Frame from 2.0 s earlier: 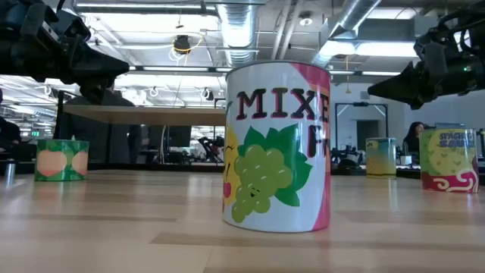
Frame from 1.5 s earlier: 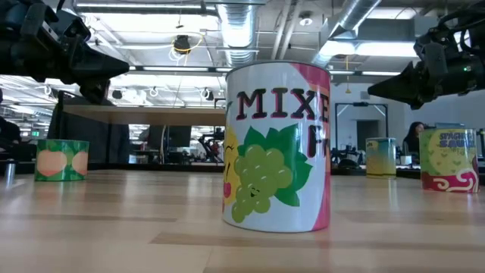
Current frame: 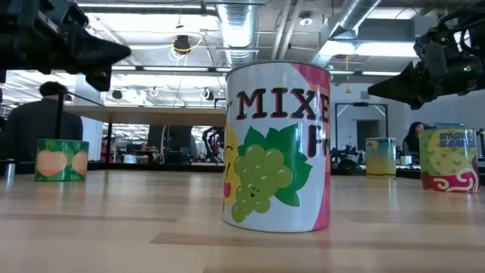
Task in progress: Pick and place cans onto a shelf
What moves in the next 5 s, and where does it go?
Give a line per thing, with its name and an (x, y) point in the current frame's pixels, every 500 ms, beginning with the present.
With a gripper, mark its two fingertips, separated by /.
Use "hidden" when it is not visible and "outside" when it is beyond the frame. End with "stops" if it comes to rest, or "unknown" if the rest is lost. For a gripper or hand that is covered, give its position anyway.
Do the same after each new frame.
tall light green can: hidden hidden hidden hidden hidden hidden hidden hidden (236, 145) (224, 147) (210, 150)
robot's left gripper: (131, 52)/(131, 52) (164, 29)/(164, 29) (159, 54)/(159, 54) (183, 77)/(183, 77) (242, 91)/(241, 92) (245, 110)/(240, 115) (243, 122)/(240, 125) (245, 121)/(245, 121) (240, 114)/(240, 114) (214, 118)/(214, 118) (208, 121)/(207, 121)

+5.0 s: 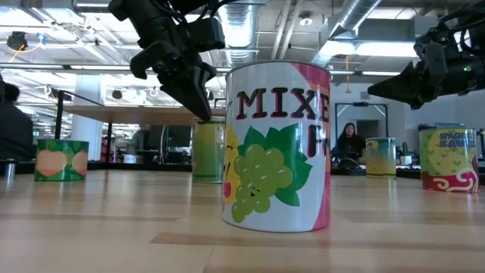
tall light green can: (210, 150) (209, 150) (208, 150) (205, 133) (190, 79) (149, 58) (131, 87) (131, 94) (131, 97) (133, 97) (136, 97)
robot's left gripper: (208, 121)/(207, 121) (208, 121)/(205, 122) (211, 122)/(208, 123) (211, 126)/(211, 126) (188, 46)/(188, 46) (155, 43)/(155, 43) (139, 79)/(139, 79) (145, 82)/(145, 82) (142, 87)/(143, 87) (146, 86)/(146, 86) (146, 84)/(146, 84)

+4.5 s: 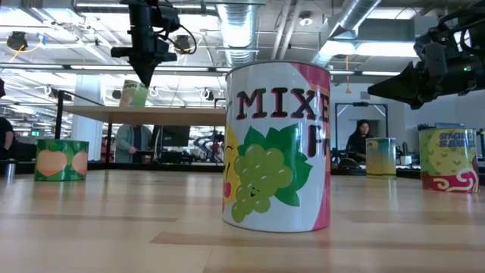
robot's left gripper: (146, 86)/(146, 86) (146, 84)/(146, 84) (144, 84)/(145, 84) (143, 77)/(150, 78) (180, 37)/(181, 36) (186, 40)/(186, 40) (178, 39)/(178, 39) (179, 50)/(179, 50) (179, 50)/(179, 50) (179, 52)/(179, 52) (179, 59)/(179, 59)
robot's right gripper: (369, 93)/(369, 94) (369, 93)/(369, 94) (369, 93)/(369, 94) (369, 93)/(369, 94) (369, 93)/(369, 94) (369, 93)/(369, 94) (369, 93)/(369, 94) (368, 68)/(368, 70) (346, 78)/(346, 78) (312, 130)/(313, 130) (303, 158)/(306, 156)

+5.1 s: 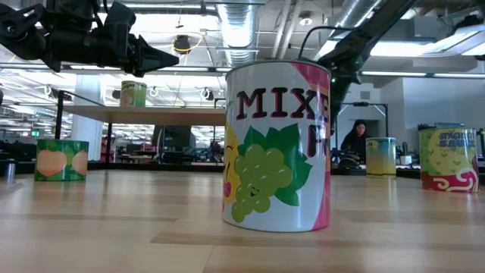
short teal can: hidden hidden hidden (220, 168) (209, 172) (209, 172) (209, 172) (209, 172) (210, 172) (196, 143) (177, 106)
robot's left gripper: (179, 60)/(179, 60) (179, 61)/(179, 61) (178, 66)/(178, 66) (177, 70)/(177, 70) (174, 74)/(174, 74) (175, 63)/(175, 63) (202, 86)/(202, 86) (220, 132)/(217, 133) (212, 168)/(208, 172) (216, 112)/(216, 112) (187, 58)/(187, 58)
robot's right gripper: (305, 162)/(308, 159) (309, 168)/(309, 167) (293, 140)/(293, 140) (227, 161)/(227, 161) (214, 133)/(213, 132) (248, 115)/(248, 115) (267, 105)/(267, 105) (273, 106)/(273, 106) stops

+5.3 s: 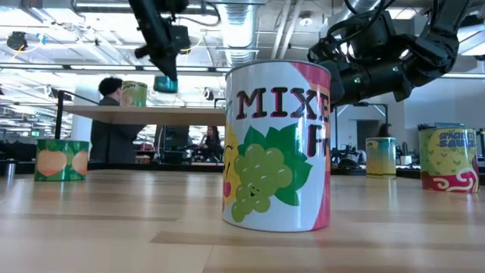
short teal can: (165, 84) (168, 100) (163, 103) (162, 104) (162, 105) (162, 105) (162, 105) (163, 106) stops
robot's left gripper: (175, 83)/(175, 83) (173, 101)/(173, 101) (173, 104)/(173, 104) (173, 104)/(174, 104) (172, 105)/(173, 105) (172, 105)/(174, 105) (172, 105)/(173, 105) (173, 104)/(175, 105) (179, 94)/(184, 95) (187, 98)/(188, 98) (177, 105)/(177, 105)

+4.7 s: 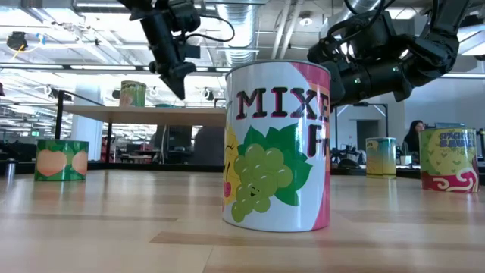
spaghetti sauce can: (449, 160) (449, 160) (449, 160) (449, 160) (449, 160) (449, 160) (448, 160) (378, 152) (262, 139) (212, 139) (206, 146)
robot's left gripper: (182, 99)/(182, 99) (174, 109)/(174, 109) (171, 108)/(171, 108) (193, 67)/(193, 67) (174, 56)/(174, 56) (164, 61)/(164, 61) (161, 69)/(161, 69) (161, 72)/(161, 72) (161, 73)/(161, 73) (159, 81)/(159, 81) (158, 85)/(158, 85)
robot's right gripper: (273, 106)/(273, 106) (273, 106)/(273, 106) (273, 105)/(273, 106) (273, 102)/(273, 102) (311, 79)/(311, 79) (399, 81)/(399, 86) (448, 129)/(451, 126) (421, 133)/(421, 133) (272, 102)/(273, 103) (212, 128)/(212, 128) (202, 127)/(203, 127)

